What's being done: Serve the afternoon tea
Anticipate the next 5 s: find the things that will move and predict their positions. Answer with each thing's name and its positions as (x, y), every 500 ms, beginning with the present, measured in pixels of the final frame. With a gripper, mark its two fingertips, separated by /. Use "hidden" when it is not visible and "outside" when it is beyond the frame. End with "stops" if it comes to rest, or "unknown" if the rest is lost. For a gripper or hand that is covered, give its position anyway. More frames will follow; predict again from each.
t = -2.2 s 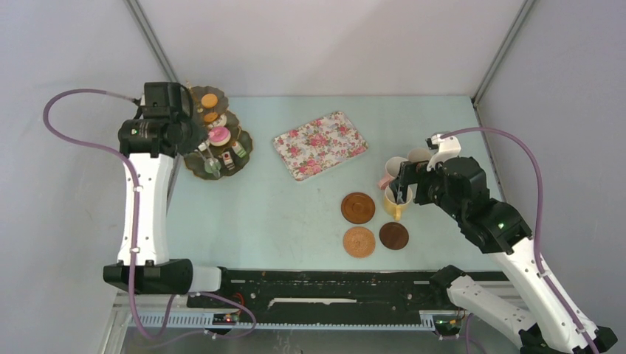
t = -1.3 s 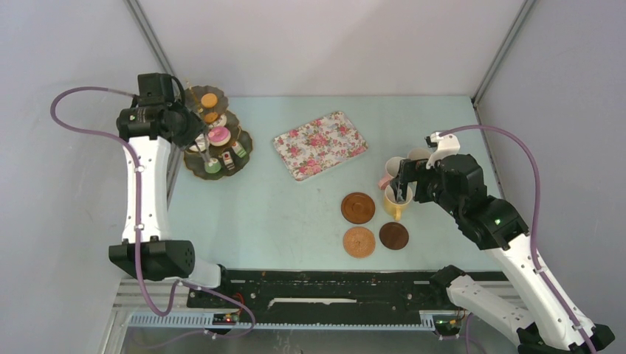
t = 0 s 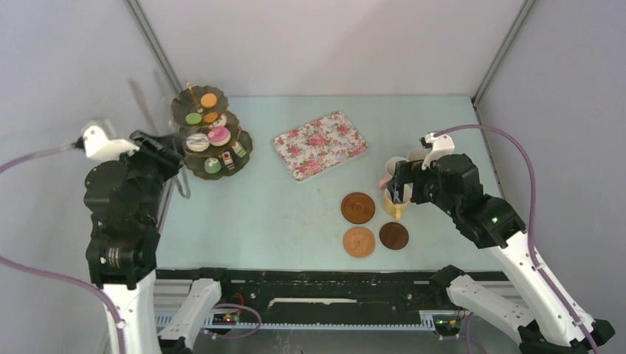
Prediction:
metal tongs: (164, 135) (290, 108) (304, 136) (307, 142) (309, 148) stops
reddish-brown wooden coaster: (358, 207) (358, 207) (358, 207) (358, 207) (358, 207) (358, 207) (358, 207) (358, 207) (334, 210) (270, 210) (252, 193)
robot's left gripper: (169, 138)/(181, 130) (292, 117)/(301, 121) (301, 137)/(310, 143) (298, 144)/(308, 151) (291, 140)/(310, 150) (327, 176)/(349, 180) (339, 200)/(362, 205) (336, 202)/(353, 207) (312, 212)/(324, 213) (250, 214)/(259, 211) (236, 195)/(244, 192)
robot's right gripper: (389, 183)/(420, 178) (403, 177)/(435, 177) (411, 179)/(444, 181) (410, 184)/(443, 186) (410, 190)/(443, 190) (417, 201)/(449, 200) (425, 212)/(458, 212) (427, 212)/(459, 212) (423, 213)/(455, 212) (417, 212)/(449, 210) (418, 212)/(449, 210)

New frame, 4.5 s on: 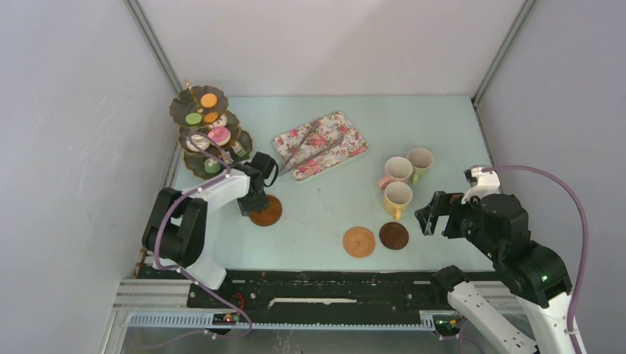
reddish-brown wooden coaster: (265, 210) (252, 192) (252, 200) stops
yellow mug: (397, 199) (397, 199) (397, 199) (397, 199) (397, 199) hidden hidden hidden hidden (365, 184) hidden
robot's left gripper: (249, 214)/(258, 210) (236, 196)/(245, 193) (231, 204)/(248, 198) (266, 199)/(290, 192) (358, 196)/(381, 193) (396, 216)/(419, 216) (395, 213)/(411, 213) (393, 210)/(403, 211) (391, 209)/(393, 210) (383, 201)/(385, 203) (273, 196)/(275, 196)
robot's right gripper: (417, 211)/(449, 210) (418, 212)/(449, 210) (417, 212)/(448, 210) (418, 212)/(449, 210) (432, 207)/(465, 209) (445, 208)/(478, 214) (449, 213)/(481, 219) (450, 216)/(482, 222) (452, 216)/(484, 222) (452, 215)/(485, 222) (449, 211)/(483, 217)

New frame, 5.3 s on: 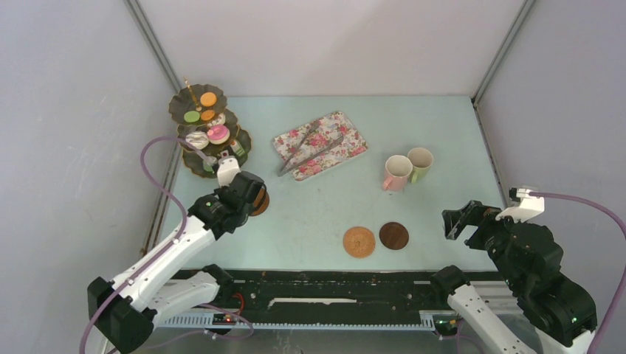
light tan wooden coaster: (359, 242) (359, 242) (359, 242) (359, 242) (359, 242) (359, 242) (359, 242) (351, 239) (327, 230) (298, 214) (288, 208)
robot's left gripper: (240, 203)/(242, 202) (252, 203)/(254, 202) (254, 204)/(256, 203) (251, 202)/(261, 196) (266, 187)/(283, 180) (354, 224)/(364, 228) (371, 249)/(372, 249) (363, 248)/(363, 248) (337, 235)/(337, 235) (298, 218)/(298, 218) (290, 212)/(290, 212)

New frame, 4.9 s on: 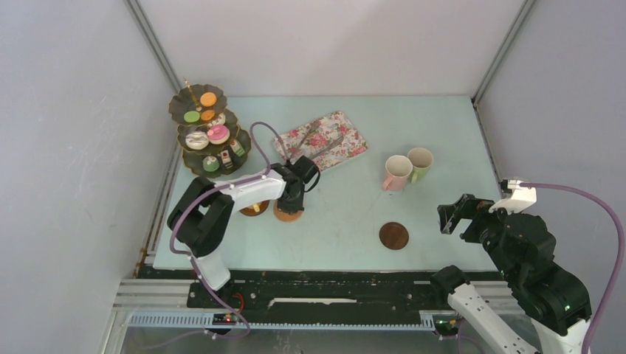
pink mug: (396, 173) (396, 173) (396, 173) (396, 173) (396, 173) (396, 173) (394, 172) (370, 159) hidden hidden hidden
robot's left gripper: (290, 212)/(290, 212) (290, 208)/(290, 208) (291, 202)/(291, 202) (313, 170)/(335, 173) (373, 179)/(395, 189) (382, 172)/(401, 181) (385, 181)/(390, 183) (345, 184)/(347, 185) (279, 195)/(282, 196) (286, 198)/(288, 198) (290, 197)/(293, 198)

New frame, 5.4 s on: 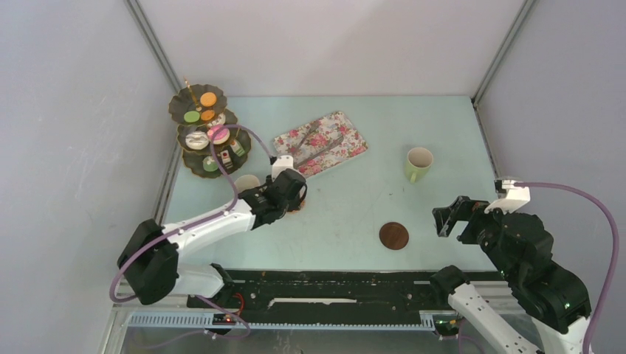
dark brown wooden coaster: (393, 236) (393, 236) (393, 236) (393, 236) (393, 236) (393, 236) (360, 219) (329, 203) stops
robot's left gripper: (283, 197)/(295, 197) (276, 180)/(299, 178) (286, 174)/(308, 176) (384, 224)/(399, 238) (406, 241)/(412, 247) (395, 230)/(399, 233) (356, 211)/(358, 212) (325, 191)/(327, 191) (329, 191)/(338, 194) (327, 186)/(341, 190) (313, 160)/(333, 165)
robot's right gripper: (435, 209)/(468, 211) (388, 228)/(416, 230) (380, 220)/(406, 225) (449, 196)/(474, 201) (479, 223)/(504, 231) (479, 225)/(504, 233) (474, 221)/(500, 230) (458, 218)/(485, 226) (432, 214)/(460, 220) (422, 213)/(453, 219) (413, 190)/(443, 200)

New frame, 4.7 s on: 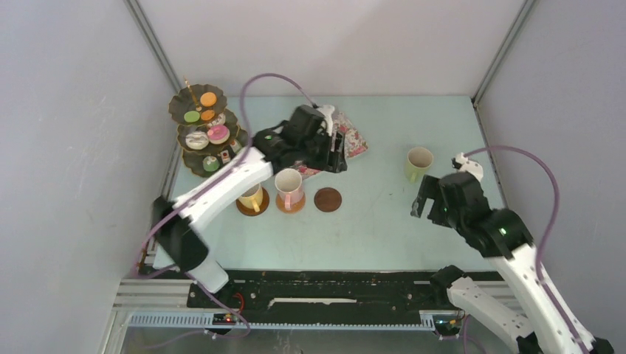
green mug: (419, 164) hidden hidden hidden (341, 174) (335, 185) (330, 191) stops
robot's left gripper: (327, 164)/(346, 168) (295, 174)/(315, 179) (277, 171)/(299, 175) (265, 158)/(290, 163) (257, 152)/(284, 153) (248, 153)/(275, 153) (246, 152)/(273, 151) (250, 151)/(277, 150) (251, 151)/(277, 149) (253, 146)/(279, 144) (226, 132)/(255, 127)
robot's right gripper: (415, 204)/(447, 212) (409, 184)/(437, 192) (408, 177)/(422, 180) (411, 175)/(413, 175) (358, 181)/(360, 180) (344, 200)/(345, 198) (344, 200)/(346, 198) (344, 200)/(345, 198) (340, 196)/(342, 194) (338, 199)/(343, 193) (355, 178)/(382, 157)

